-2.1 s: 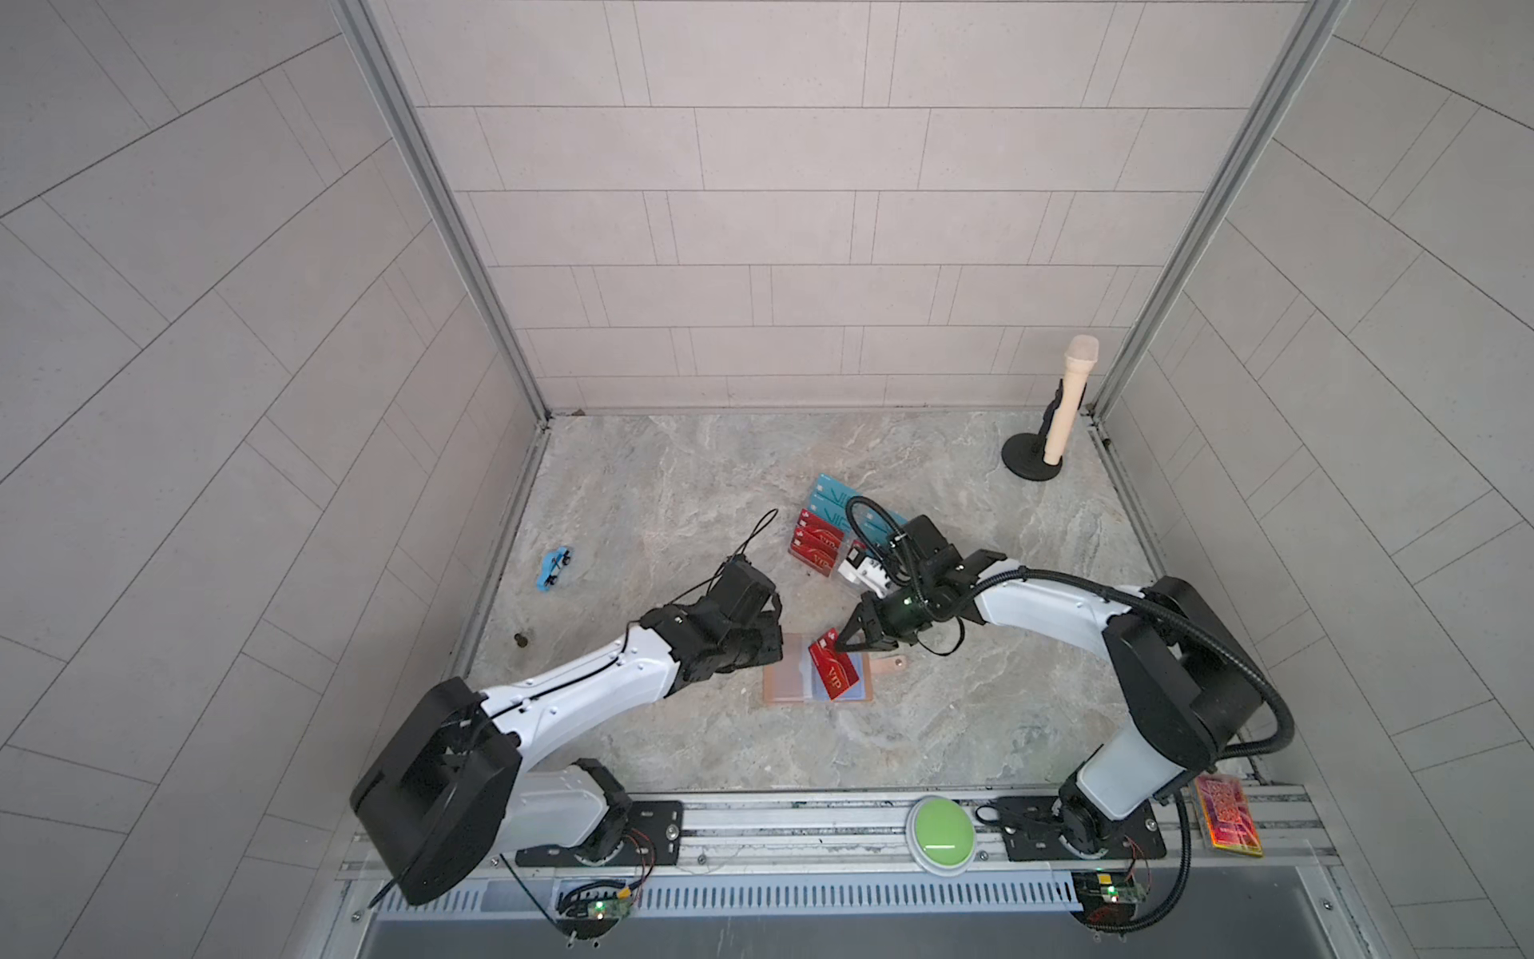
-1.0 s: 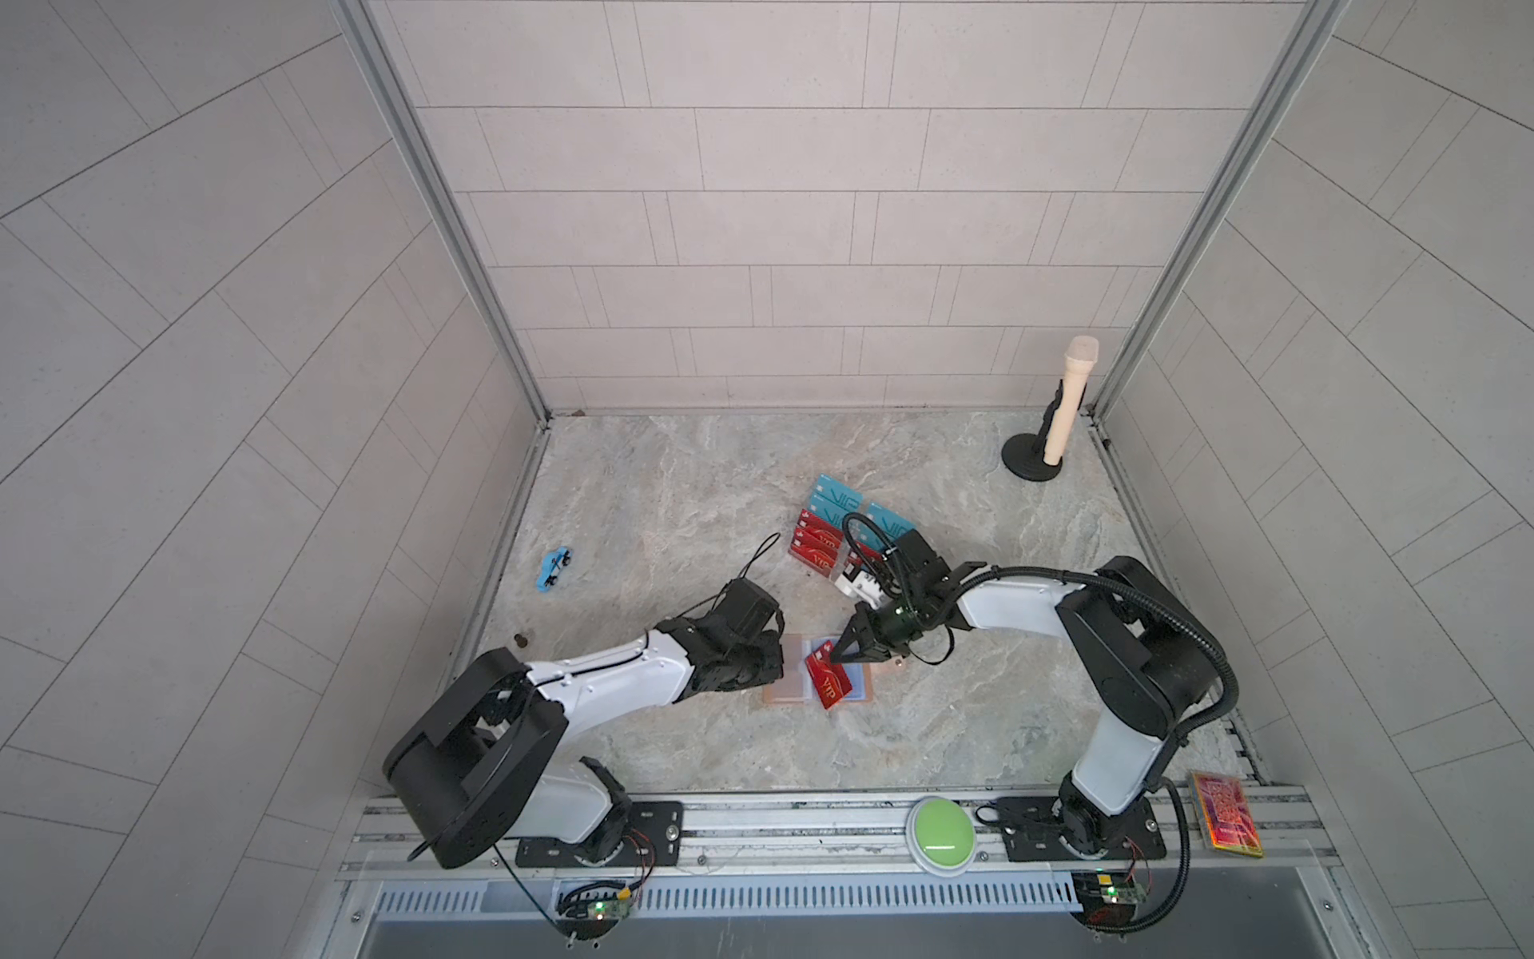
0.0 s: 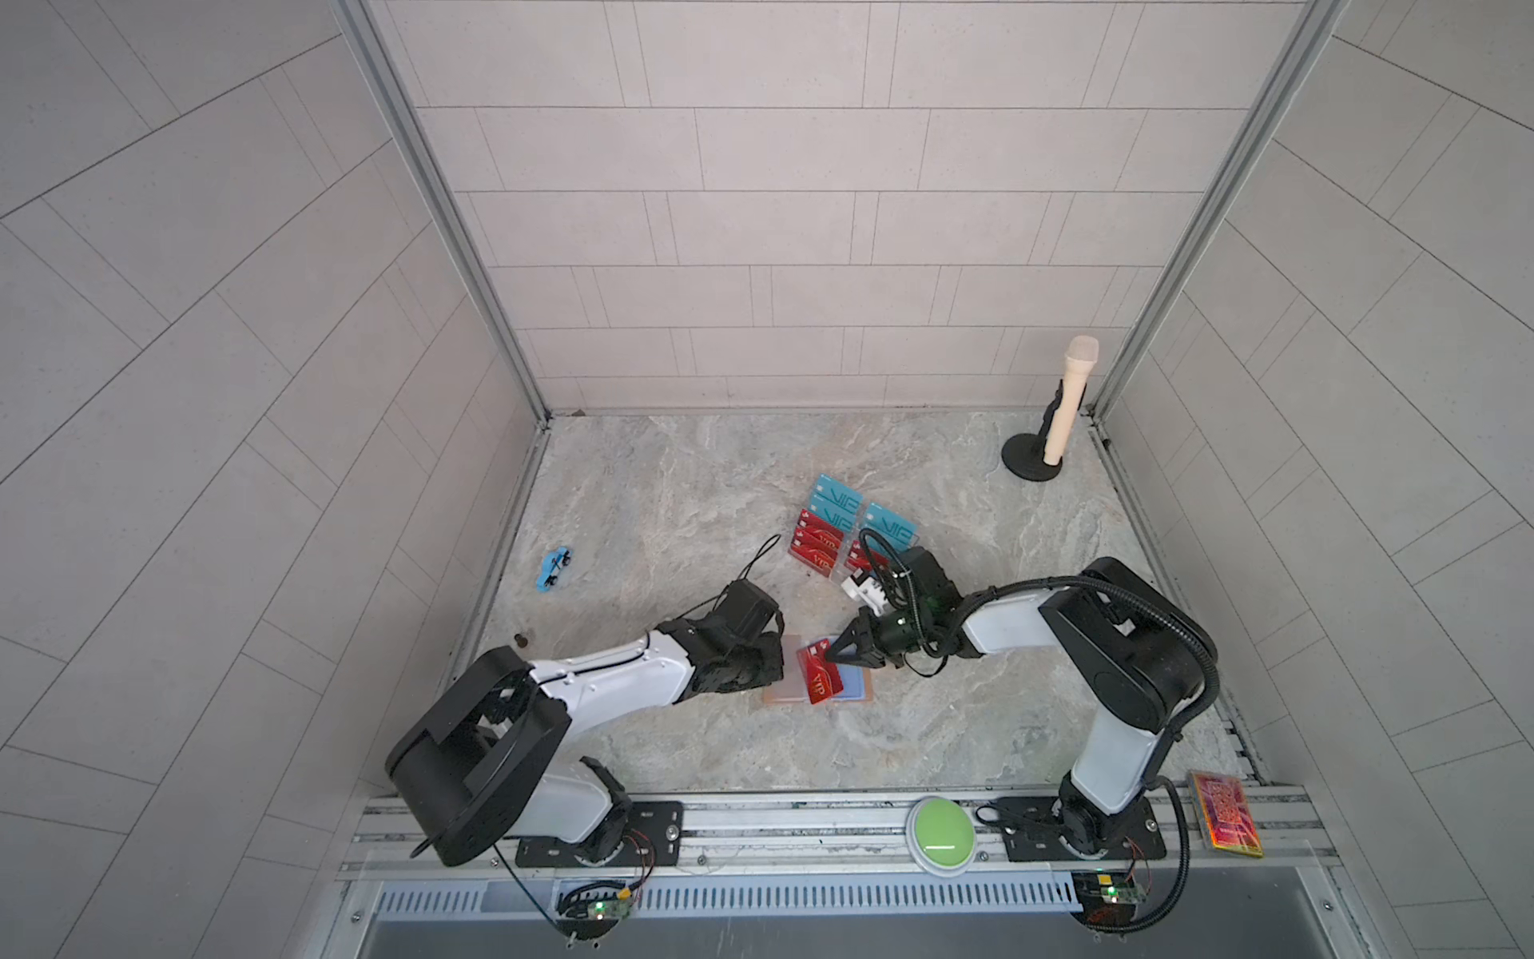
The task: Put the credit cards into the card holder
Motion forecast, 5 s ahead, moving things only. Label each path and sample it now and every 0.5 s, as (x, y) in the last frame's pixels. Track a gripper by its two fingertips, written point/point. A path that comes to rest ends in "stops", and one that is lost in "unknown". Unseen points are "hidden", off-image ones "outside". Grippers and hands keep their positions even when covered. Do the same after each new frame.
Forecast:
red credit card: (820, 671) (814, 662) (807, 664) (805, 668) (805, 671) (803, 671) stops
left gripper: (779, 676)/(774, 681) (779, 676)/(774, 681) (779, 676)/(774, 681) (778, 676)/(773, 681) (776, 677)/(771, 682) (775, 678)/(770, 683) (777, 676)/(772, 680) (777, 674)/(772, 679) (780, 666)/(774, 674) (806, 649)/(797, 668) (823, 648)/(811, 669)
right gripper: (822, 652)/(827, 659) (819, 648)/(824, 652) (814, 649)/(818, 654) (812, 655)/(817, 665) (813, 664)/(821, 678) (805, 670)/(814, 684) (795, 673)/(803, 685) (794, 670)/(803, 682) (804, 649)/(814, 664) (828, 640)/(839, 655) (837, 659)/(849, 673)

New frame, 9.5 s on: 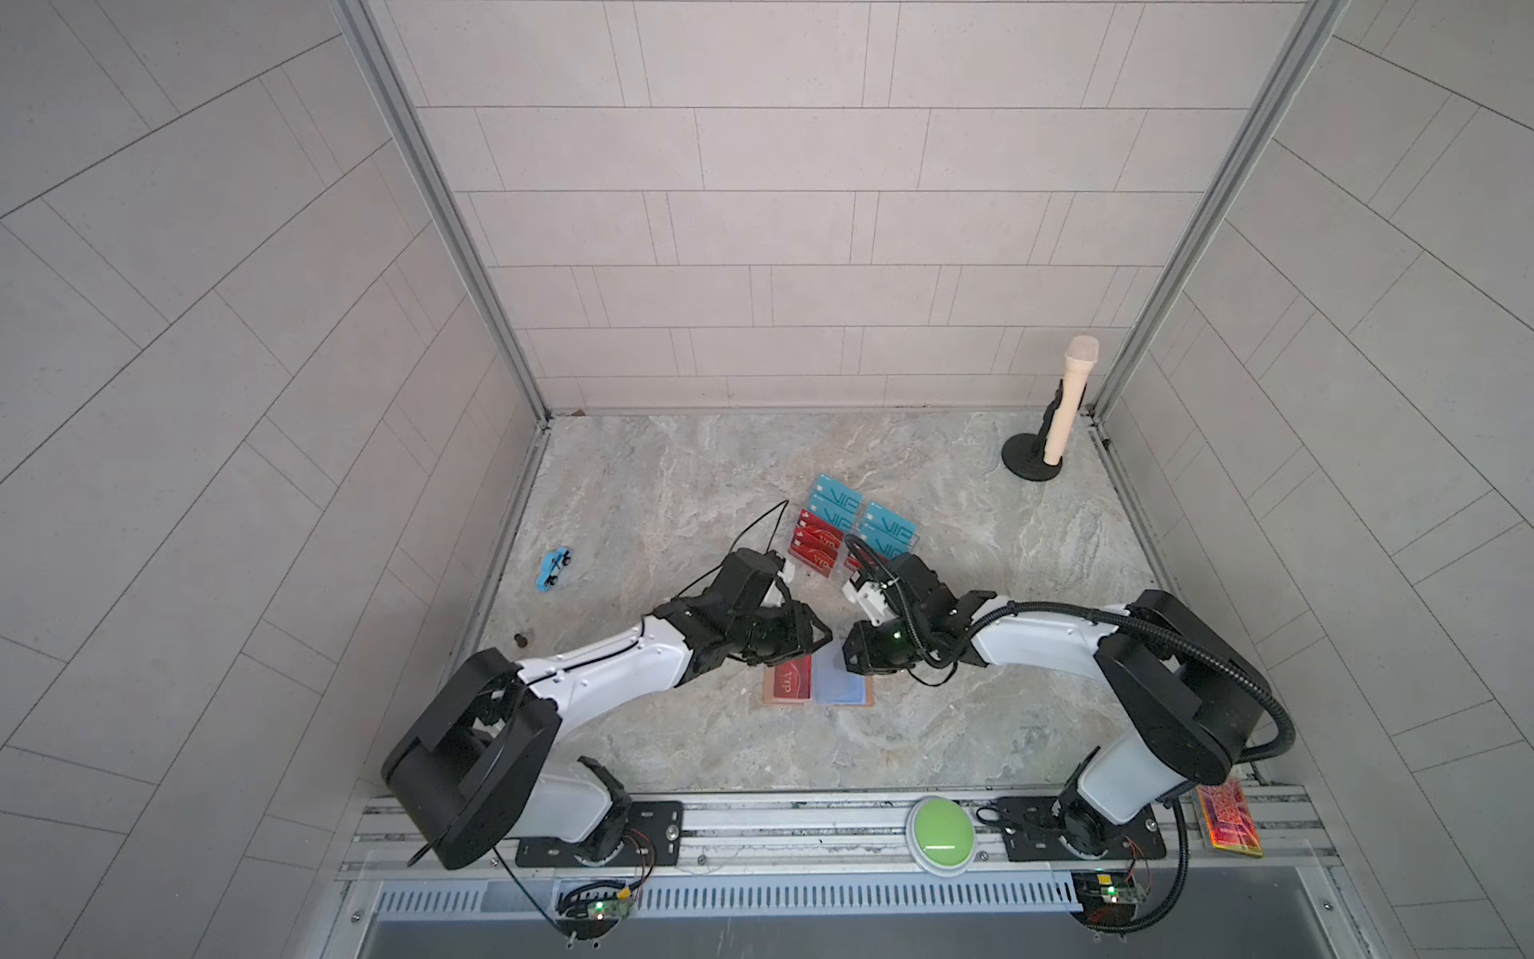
left gripper: (832, 631)/(815, 650) (815, 626)/(799, 645) (798, 621)/(783, 640) (784, 626)/(769, 647) (779, 646)/(767, 665) (752, 626)/(744, 641) (743, 624)/(734, 639) stops
right gripper: (844, 659)/(853, 674) (833, 662)/(842, 675) (822, 665)/(831, 676) (810, 667)/(819, 677) (797, 662)/(806, 672) (821, 559)/(833, 571) (801, 528)/(816, 542) (795, 532)/(810, 546) stops

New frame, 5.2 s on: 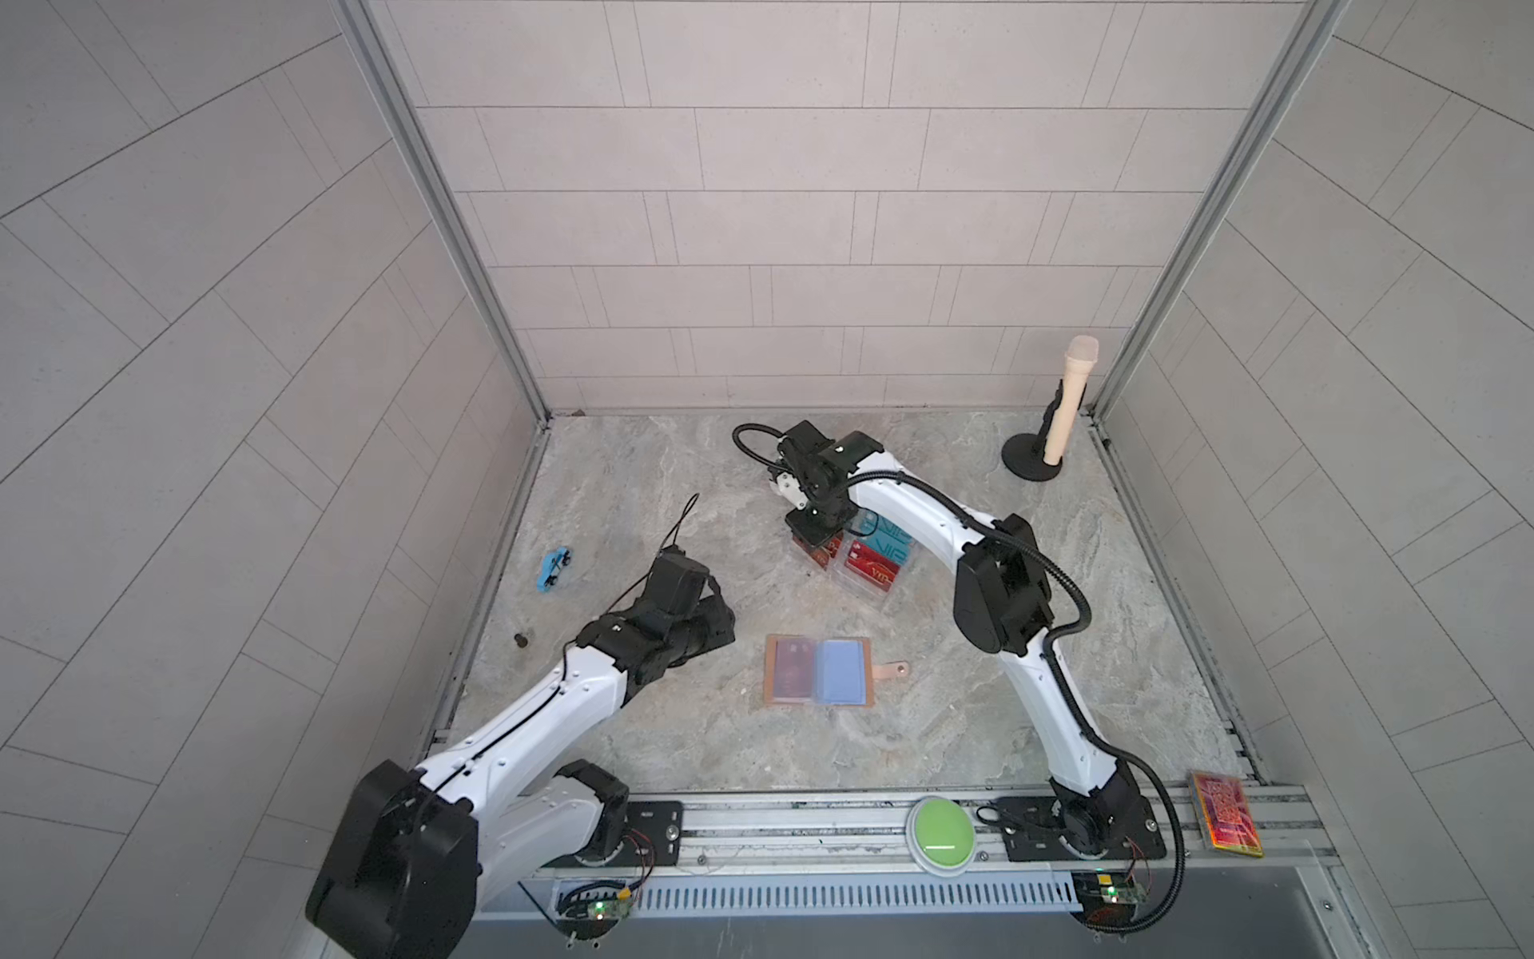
red credit card: (815, 544) (817, 532) (829, 578) (841, 648) (842, 677) (834, 678) (828, 674) stops
left gripper: (733, 626)/(726, 640) (731, 623)/(724, 638) (743, 616)/(736, 631) (776, 649)/(768, 658) (788, 666)/(780, 672) stops
right gripper: (803, 535)/(810, 542) (813, 518)/(820, 525) (836, 563)/(841, 568) (847, 634)/(852, 638) (847, 663)/(852, 667) (841, 664)/(846, 669) (834, 661)/(839, 666) stops

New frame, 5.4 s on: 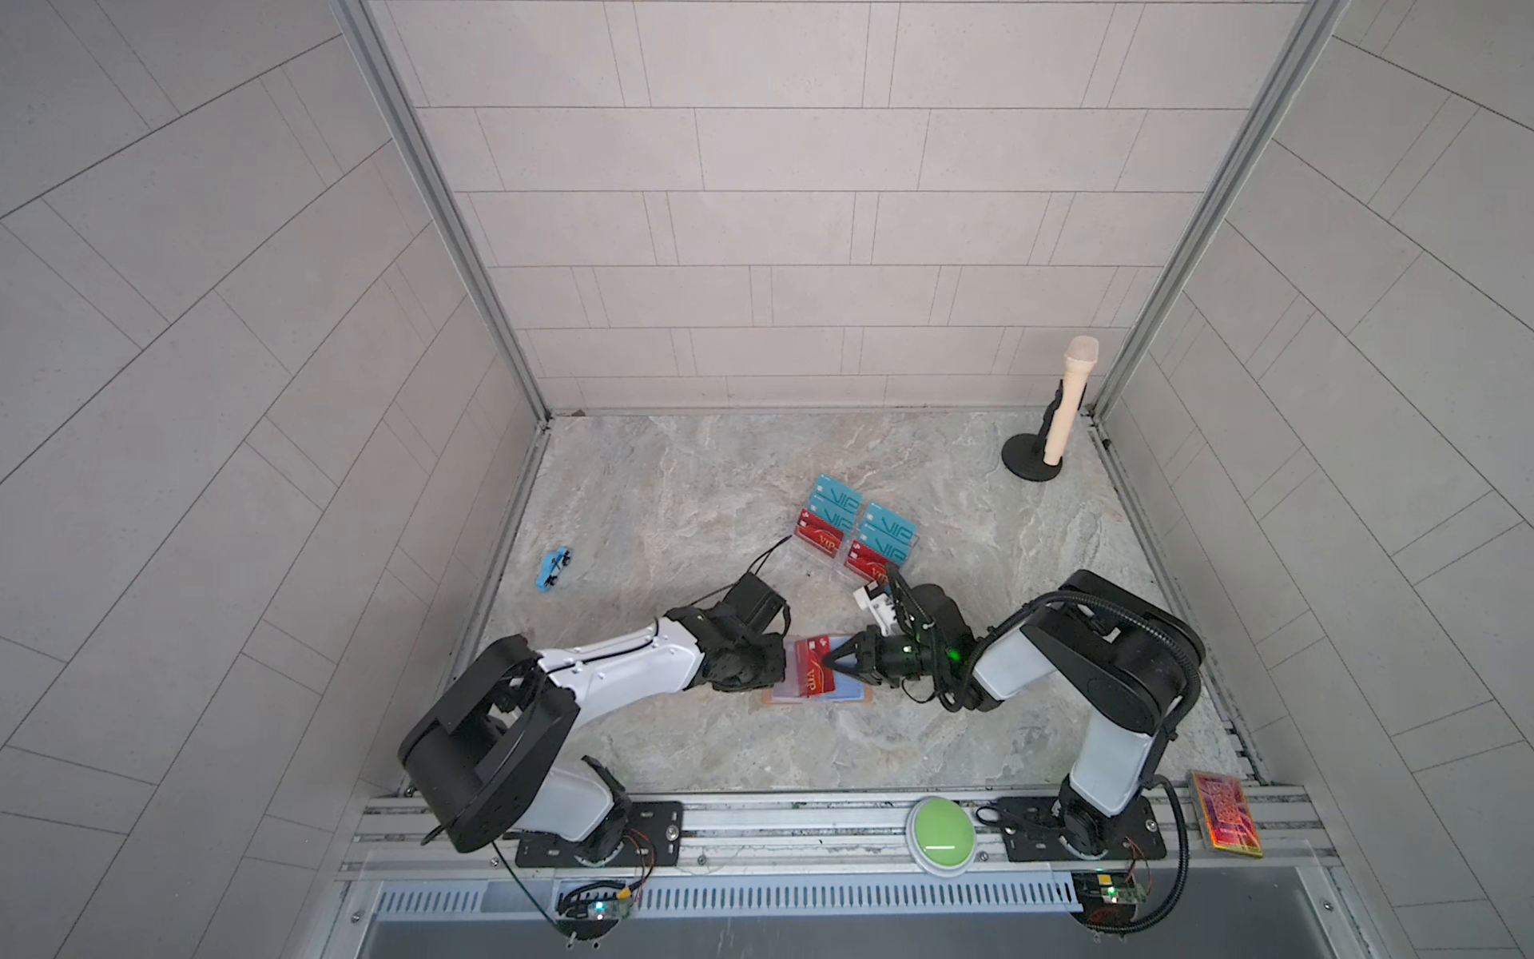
left gripper: (784, 676)/(777, 681) (781, 676)/(774, 681) (774, 664)/(767, 671) (779, 667)/(772, 678) (776, 666)/(770, 676) (772, 669)/(767, 676) (793, 664)/(785, 674) (815, 659)/(803, 671) (833, 656)/(818, 671) stops
right gripper: (822, 659)/(827, 664) (817, 662)/(822, 669) (805, 669)/(815, 681) (791, 678)/(801, 690) (794, 678)/(804, 690) (808, 674)/(817, 688) (821, 672)/(831, 686) (833, 670)/(845, 683) (844, 669)/(856, 681) stops

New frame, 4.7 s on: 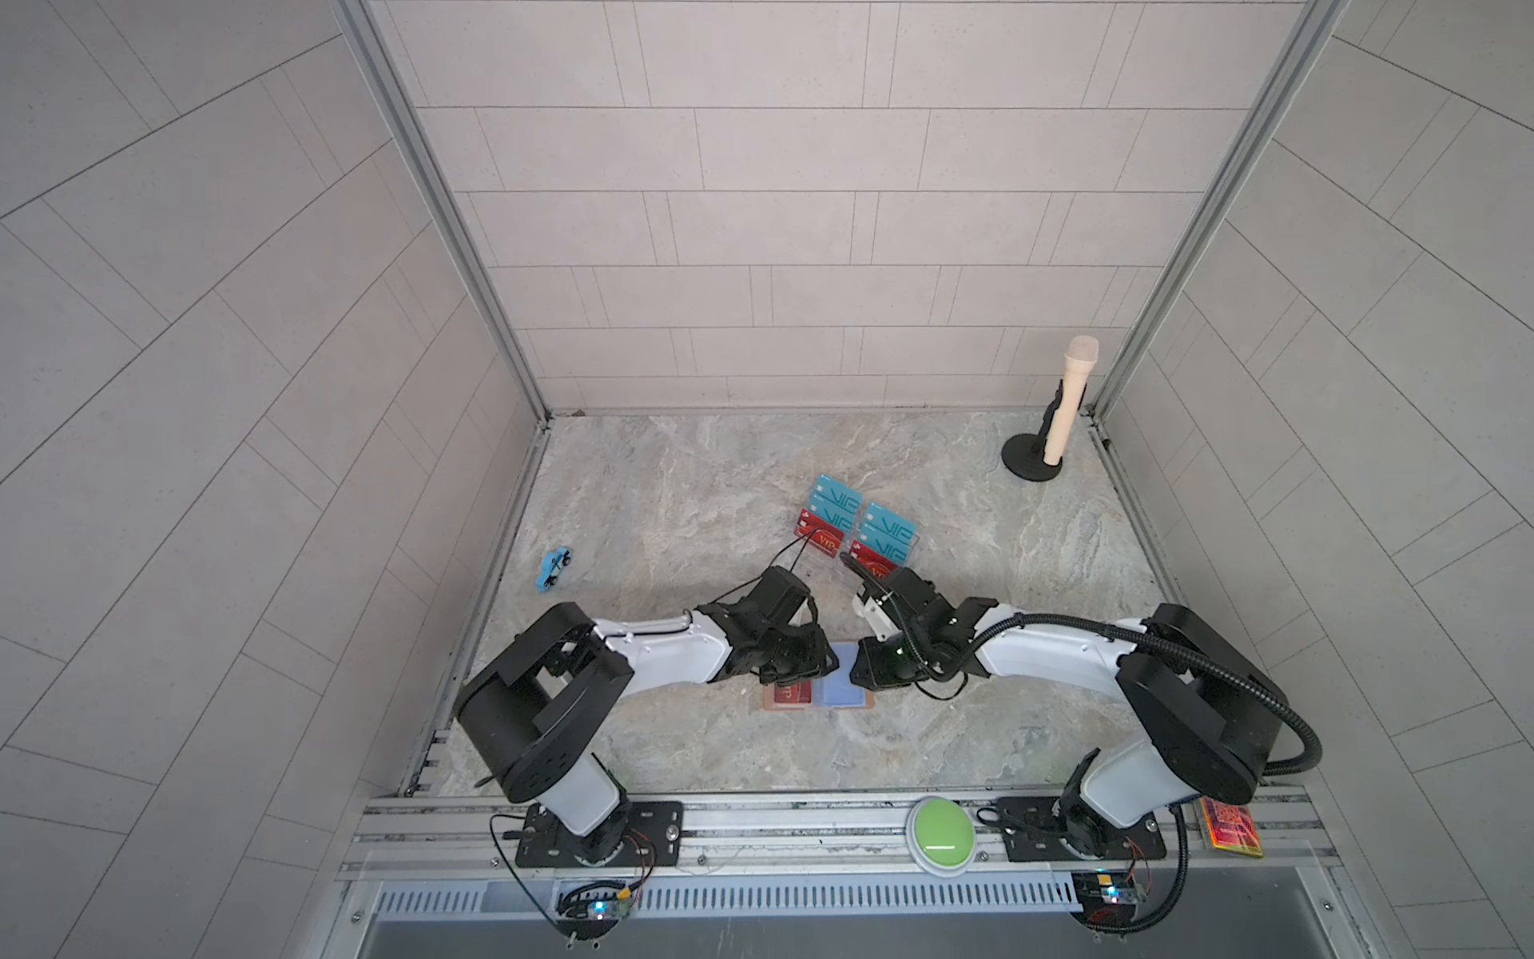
left gripper: (836, 659)/(822, 676) (841, 657)/(825, 674) (843, 651)/(826, 666) (844, 651)/(827, 666) (850, 652)/(832, 667) (854, 650)/(837, 666) (848, 653)/(839, 664) (846, 655)/(841, 662) (843, 655)/(838, 662) (832, 650)/(826, 659) (809, 639)/(801, 652)
right gripper: (851, 674)/(860, 686) (851, 674)/(860, 686) (851, 674)/(860, 686) (851, 674)/(860, 686) (854, 674)/(864, 686) (859, 674)/(869, 686) (865, 668)/(875, 682) (871, 647)/(883, 661) (866, 656)/(876, 669) (855, 661)/(865, 673) (835, 660)/(845, 671)

